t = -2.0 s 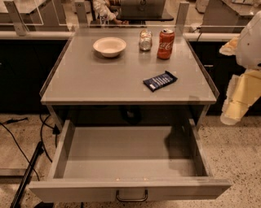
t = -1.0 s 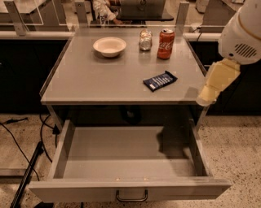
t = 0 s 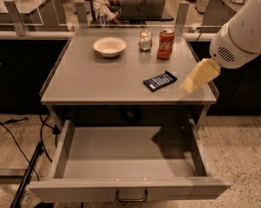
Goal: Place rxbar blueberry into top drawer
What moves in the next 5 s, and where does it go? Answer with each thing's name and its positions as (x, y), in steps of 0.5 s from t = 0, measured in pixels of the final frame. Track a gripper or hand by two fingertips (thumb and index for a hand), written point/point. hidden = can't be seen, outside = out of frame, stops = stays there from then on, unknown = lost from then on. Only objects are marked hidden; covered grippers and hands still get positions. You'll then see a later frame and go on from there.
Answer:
robot gripper: (184, 91)/(214, 47) (178, 92)/(211, 53) (173, 92)/(207, 59) (166, 86)/(202, 58) (161, 84)/(199, 59) (155, 85)/(193, 60) (146, 85)/(186, 61) (142, 85)/(180, 61) (139, 85)/(174, 62) (138, 84)/(171, 62) (139, 84)/(170, 63)
background person's hand: (122, 22)/(126, 23) (121, 22)/(125, 23) (121, 22)/(125, 23) (121, 22)/(125, 23) (121, 22)/(125, 23) (118, 20)/(118, 23) outside outside outside outside outside

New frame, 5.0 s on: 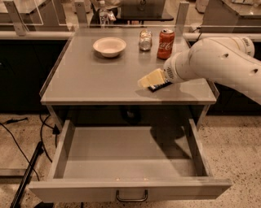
background person's hand: outside outside outside outside outside (105, 8)/(102, 12) (117, 4)/(120, 2) (115, 8)/(117, 9) (113, 9)/(116, 12) (113, 11)/(117, 14) (113, 12)/(116, 15)

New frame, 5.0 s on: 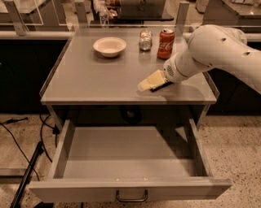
robot gripper: (139, 88)/(170, 65) (136, 87)/(166, 65) (136, 87)/(166, 66) (139, 87)/(167, 67) (140, 87)/(167, 67) (141, 86)/(166, 68) (142, 85)/(166, 69) (144, 84)/(164, 71) (147, 83)/(162, 72) (146, 84)/(160, 72) (146, 85)/(158, 72)

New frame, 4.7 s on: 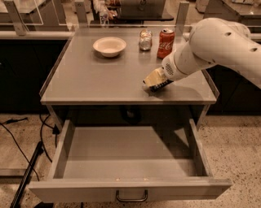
blue rxbar snack bar: (158, 82) (156, 83) (156, 83) (157, 85) (163, 89) (168, 93) (167, 98) (168, 105) (169, 114) (168, 122) (168, 130)
robot gripper: (146, 84)/(159, 72) (146, 86)/(158, 73) (146, 87)/(157, 73) (147, 89)/(158, 73) (154, 95)/(162, 75) (159, 100)/(164, 77) (158, 105)/(163, 81) (160, 113)/(163, 90) (160, 122)/(163, 99) (160, 130)/(162, 106) (159, 139)/(161, 114)

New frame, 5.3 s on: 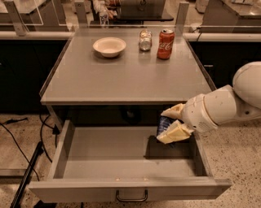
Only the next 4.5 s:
blue rxbar snack bar: (168, 130) (160, 137) (154, 143) (150, 148) (148, 151) (148, 153) (147, 154) stops
robot gripper: (159, 139)/(162, 114) (152, 145)/(154, 121) (147, 151)/(149, 127) (144, 156)/(144, 133) (142, 159)/(143, 136) (142, 161)/(142, 138) (141, 162)/(141, 140) (141, 164)/(141, 140) (142, 165)/(141, 141) (142, 166)/(142, 141)

